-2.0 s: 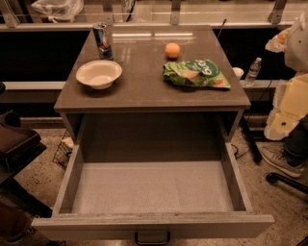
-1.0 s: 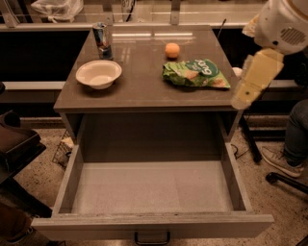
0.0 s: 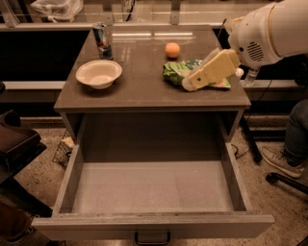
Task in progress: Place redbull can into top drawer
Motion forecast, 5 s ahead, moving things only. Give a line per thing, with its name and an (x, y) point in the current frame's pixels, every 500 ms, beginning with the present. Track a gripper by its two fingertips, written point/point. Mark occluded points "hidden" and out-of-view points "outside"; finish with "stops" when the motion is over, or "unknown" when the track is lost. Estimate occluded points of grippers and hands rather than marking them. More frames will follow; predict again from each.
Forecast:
robot gripper: (186, 86)/(189, 79) (175, 78)/(178, 71) (155, 74)/(159, 66) (131, 71)/(137, 64) (116, 69)/(122, 62) (107, 66)/(113, 59) (102, 62)/(108, 55) (97, 50)/(104, 44) (92, 39)/(99, 33) (89, 38)/(96, 31) (88, 40)/(95, 33)

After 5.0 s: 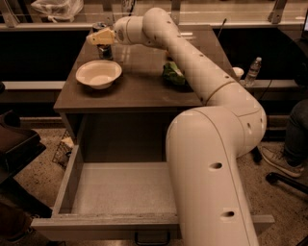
blue and silver Red Bull can: (103, 41) (104, 41) (102, 38) (99, 33) (95, 29) (105, 11) (123, 0) hidden hidden (192, 35) (187, 56)
robot gripper: (88, 40)/(95, 33) (92, 39)/(98, 33) (91, 36)/(97, 30) (87, 32)/(94, 26) (84, 27)/(91, 22) (94, 7)/(101, 5) (112, 0)/(118, 0) outside outside (175, 25)/(181, 17) (170, 49)/(177, 41)

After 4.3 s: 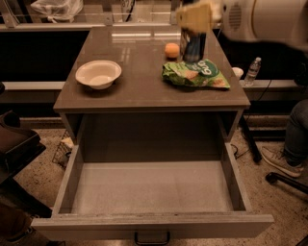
blue and silver Red Bull can: (194, 27) (189, 49) (183, 71) (173, 98) (156, 130) (140, 144) (131, 150) (126, 151) (124, 153) (129, 154) (129, 164)
robot gripper: (176, 17)/(183, 10) (171, 41)/(178, 33) (166, 65)/(174, 56) (159, 94)/(166, 85) (142, 129)/(150, 118) (127, 144)/(135, 132) (119, 150)/(127, 138) (114, 152)/(122, 140) (112, 154)/(120, 143) (118, 157)/(125, 144) (119, 166)/(125, 152)

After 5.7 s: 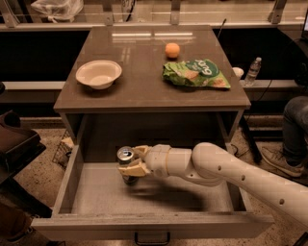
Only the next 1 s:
robot gripper: (118, 170)/(124, 156) (118, 169)/(124, 153) (117, 168)/(126, 145)

